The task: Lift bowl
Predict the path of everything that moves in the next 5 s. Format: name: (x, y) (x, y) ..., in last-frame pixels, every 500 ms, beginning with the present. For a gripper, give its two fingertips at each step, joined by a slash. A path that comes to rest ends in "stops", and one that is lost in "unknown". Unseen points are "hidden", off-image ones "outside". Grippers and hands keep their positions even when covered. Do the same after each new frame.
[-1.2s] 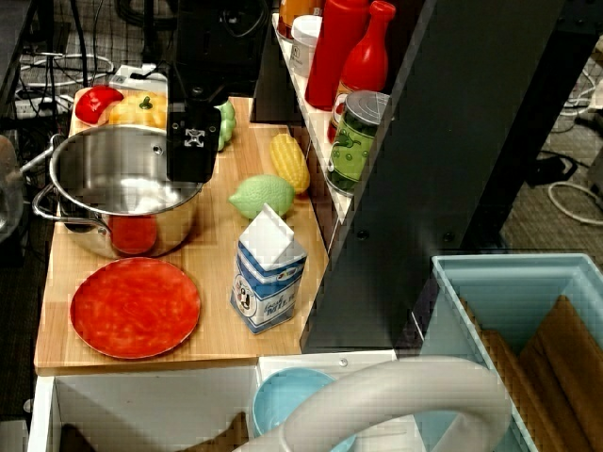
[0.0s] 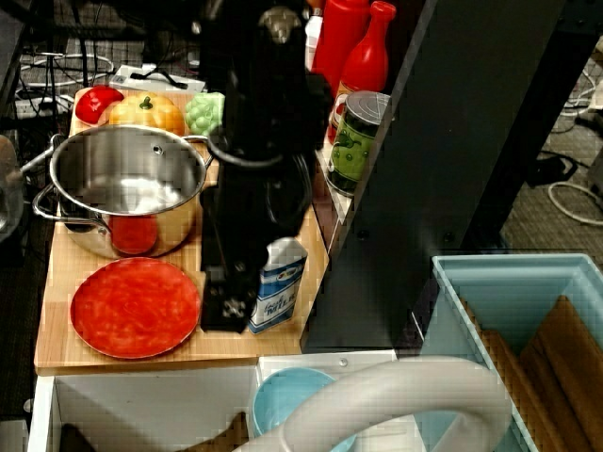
light blue bowl: (304, 417) (304, 417) (304, 417) (304, 417) (304, 417) (304, 417) (282, 421) (253, 426) (245, 418) (249, 391) (233, 350)
black robot gripper: (223, 330)/(214, 273) (254, 352)/(233, 297) (266, 369)/(239, 318) (269, 395)/(240, 347) (269, 419)/(239, 369) (276, 422)/(243, 372) (265, 418)/(233, 371) (249, 416)/(219, 370) (236, 399)/(222, 380) (223, 374)/(214, 362) (205, 328)/(196, 319)

